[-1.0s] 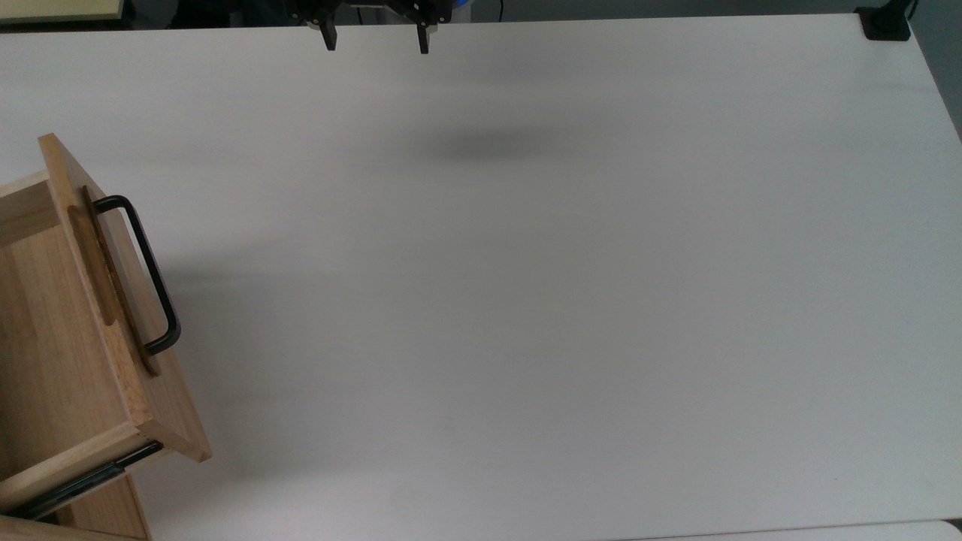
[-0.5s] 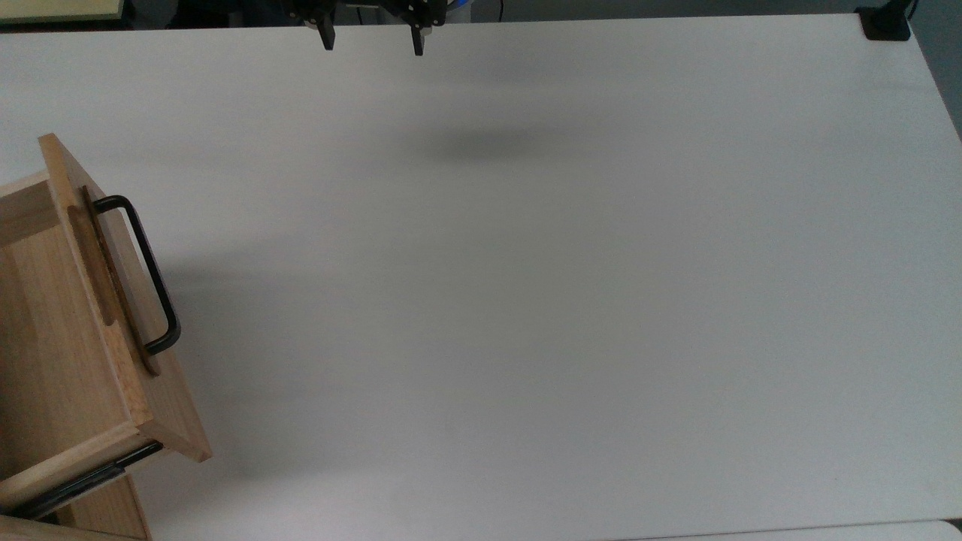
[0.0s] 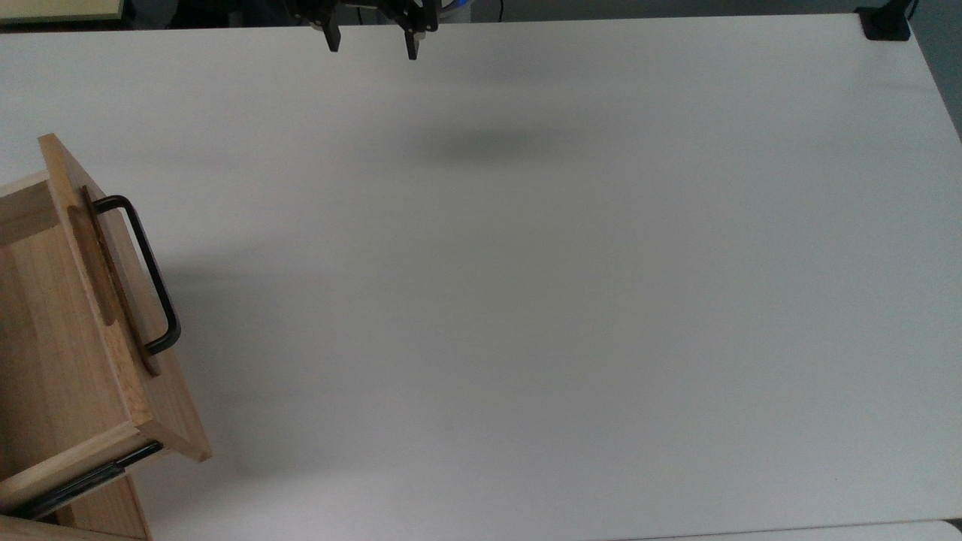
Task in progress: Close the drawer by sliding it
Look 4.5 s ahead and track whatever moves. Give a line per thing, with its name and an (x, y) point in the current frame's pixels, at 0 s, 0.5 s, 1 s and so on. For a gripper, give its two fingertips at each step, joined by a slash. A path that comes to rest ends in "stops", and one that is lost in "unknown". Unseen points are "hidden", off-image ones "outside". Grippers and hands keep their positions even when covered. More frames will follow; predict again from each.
wooden drawer with black handle: (81, 325) (81, 325) (81, 325) (71, 336) (48, 362) (26, 404) (21, 413) stops
gripper: (340, 47)/(412, 56) (341, 118)/(363, 136) (288, 180)/(295, 187) (200, 258)/(204, 265) (96, 280)/(98, 289) (12, 298)/(11, 306) (6, 298)/(5, 308) (205, 211)/(220, 223) (312, 80)/(362, 88) unknown

